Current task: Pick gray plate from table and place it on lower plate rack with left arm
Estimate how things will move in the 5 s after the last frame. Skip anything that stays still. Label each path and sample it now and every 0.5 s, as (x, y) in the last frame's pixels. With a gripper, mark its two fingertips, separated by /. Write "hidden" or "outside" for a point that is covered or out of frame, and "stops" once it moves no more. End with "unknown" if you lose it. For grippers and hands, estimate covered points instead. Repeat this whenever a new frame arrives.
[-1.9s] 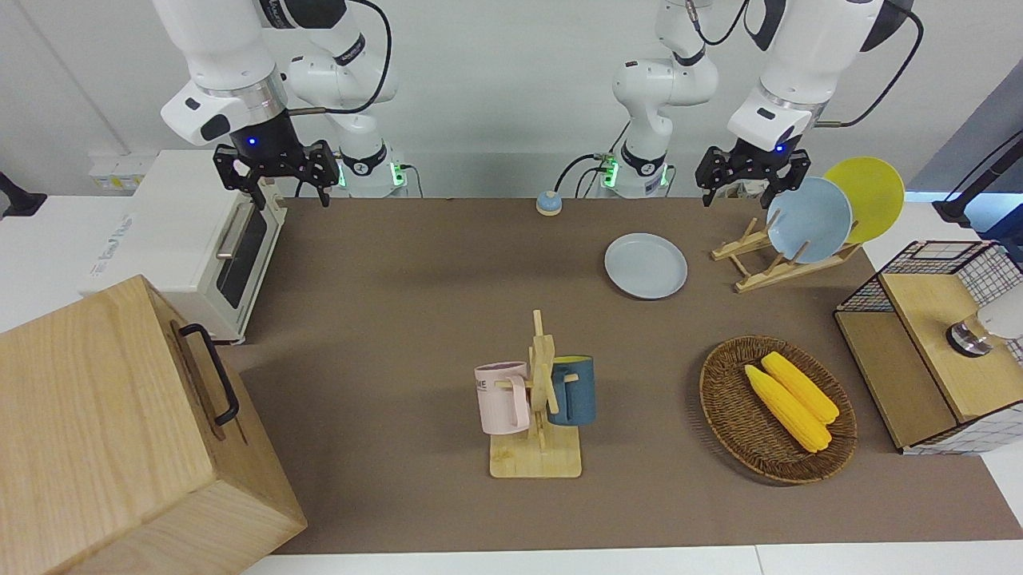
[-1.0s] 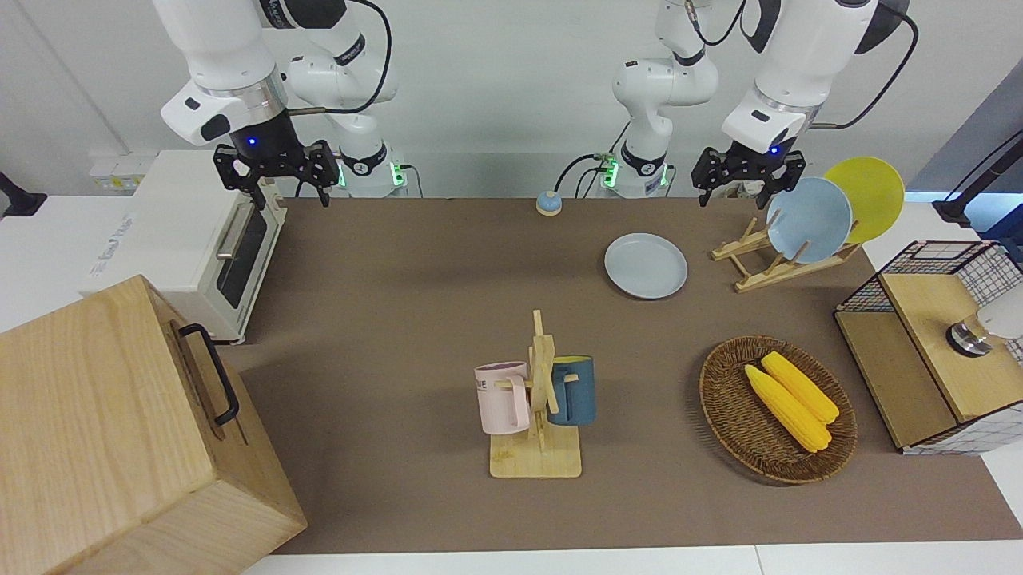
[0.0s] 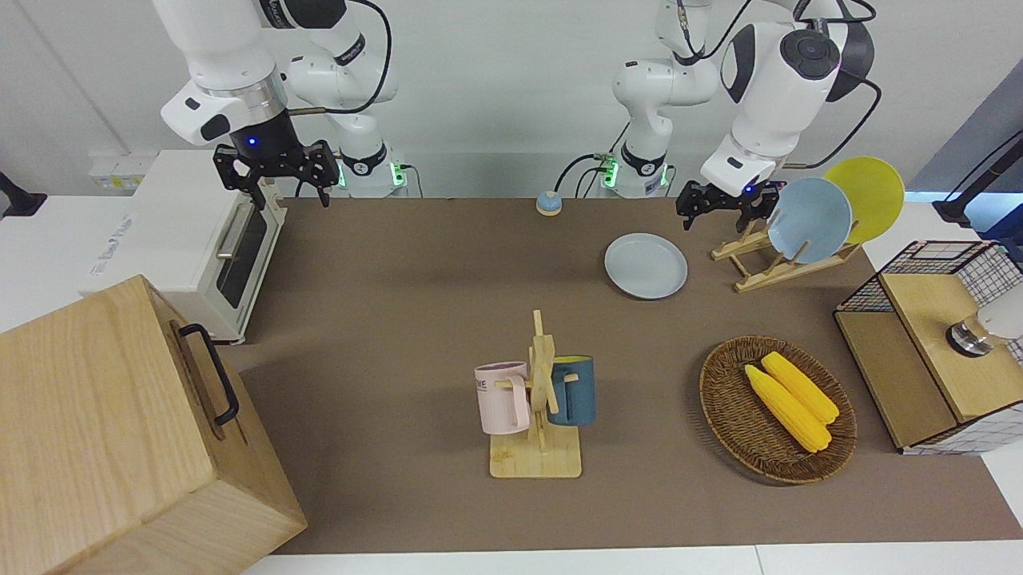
right gripper: (686, 228)/(740, 232) (671, 245)/(719, 250) (665, 254)/(712, 259) (659, 263)/(705, 268) (655, 270)/(700, 275) (660, 280)/(703, 285) (666, 282)/(695, 285) (672, 282)/(685, 285) (675, 282)/(681, 284) (677, 281)/(683, 282) (682, 276)/(688, 278)

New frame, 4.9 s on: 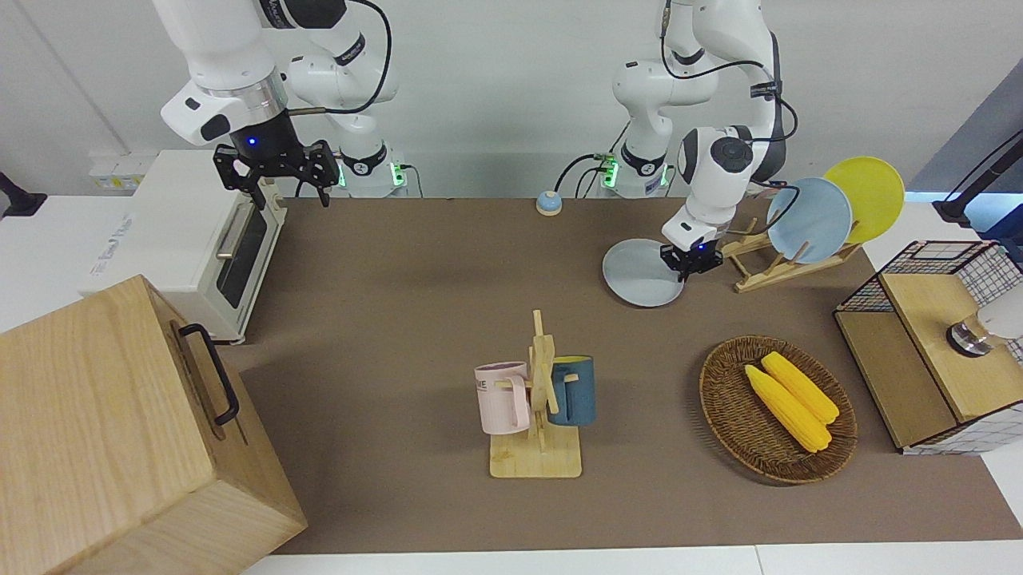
gray plate: (644, 273) (656, 255) (676, 234) (696, 216) (717, 204) (738, 191) (772, 171) (780, 178) (777, 191) (773, 205) (779, 223)
right gripper: (679, 280)/(686, 281) (696, 254)/(702, 256) (717, 231)/(724, 233) (735, 209)/(741, 211) (744, 191)/(750, 191) (752, 172)/(758, 171) (780, 145)/(787, 142) (783, 151)/(790, 148) (779, 166)/(785, 163) (773, 181)/(780, 177) (776, 200)/(783, 197)

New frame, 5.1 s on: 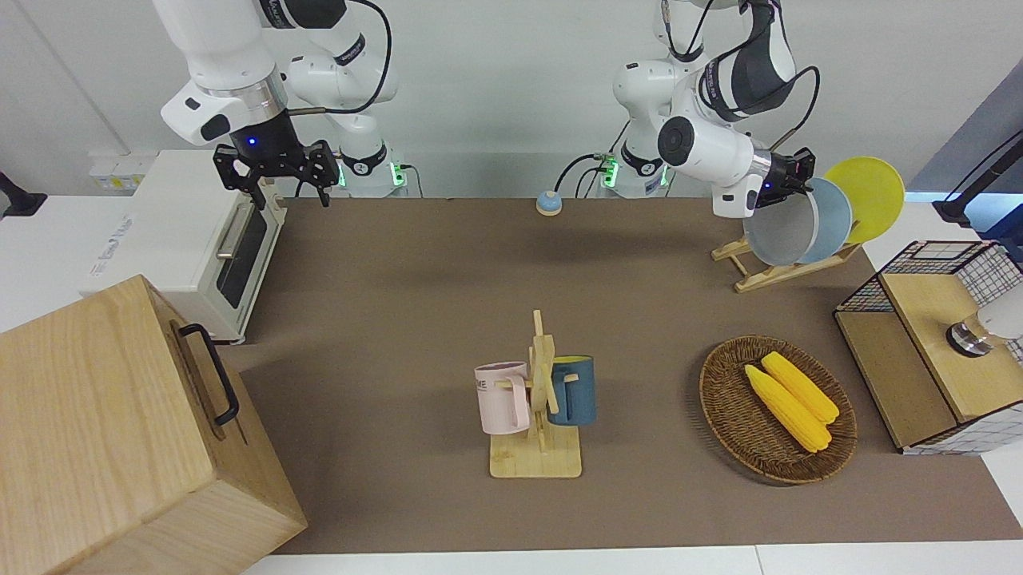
gray plate: (780, 225) (774, 233) (771, 239) (765, 247) stops
right gripper: (777, 203)/(783, 200) (772, 210)/(779, 207) (768, 217)/(775, 214) (762, 226)/(768, 223) (751, 232)/(785, 214) (747, 236)/(797, 204) (746, 236)/(798, 203) (738, 241)/(795, 204) (724, 238)/(785, 204) (716, 230)/(774, 207) (707, 222)/(763, 209)

